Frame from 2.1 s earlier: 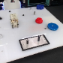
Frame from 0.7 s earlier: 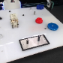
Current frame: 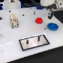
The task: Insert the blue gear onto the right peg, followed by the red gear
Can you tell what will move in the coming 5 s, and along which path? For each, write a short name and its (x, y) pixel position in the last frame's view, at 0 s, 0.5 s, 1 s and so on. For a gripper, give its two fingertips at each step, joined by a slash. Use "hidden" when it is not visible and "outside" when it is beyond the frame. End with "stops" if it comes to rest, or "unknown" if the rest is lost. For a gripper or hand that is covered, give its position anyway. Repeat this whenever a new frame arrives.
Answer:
blue gear: (53, 27) (53, 27) (53, 27) (55, 26) (56, 25) (57, 23) (51, 25) (47, 28) (44, 32) (41, 36) (40, 39)
gripper: (50, 19)/outside (49, 26)/outside (47, 31)/(61, 30) (49, 32)/(58, 31) (53, 27)/outside (51, 25)/outside (41, 27)/(55, 26) (32, 32)/(47, 30) (30, 37)/(45, 35) (28, 41)/(43, 39) (27, 47)/(41, 45)

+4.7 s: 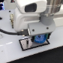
blue gear: (40, 38) (39, 40) stops
red gear: hidden hidden hidden (39, 21) (39, 21) (39, 21) (39, 21) (39, 21) (40, 21) (42, 17) (44, 14)
gripper: (28, 43)/(43, 41) (27, 47)/(41, 45) (26, 41)/(45, 39) (23, 31)/(42, 29) (24, 23)/(41, 22) (30, 21)/(45, 20) (33, 23)/(47, 21) (31, 24)/(44, 23) (31, 25)/(44, 23) (35, 22)/(42, 21) (38, 15)/(45, 14)

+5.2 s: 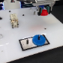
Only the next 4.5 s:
red gear: (44, 13) (44, 15) (44, 22) (42, 29) (40, 33) (39, 36) (39, 36) (40, 36) (40, 37) (39, 38)
gripper: (37, 14)/(45, 13) (36, 15)/(45, 15) (36, 23)/(46, 22) (32, 32)/(42, 31) (28, 39)/(39, 38) (29, 39)/(40, 38) (29, 39)/(40, 38) (29, 40)/(40, 38) (30, 44)/(40, 42) (28, 41)/(45, 39)

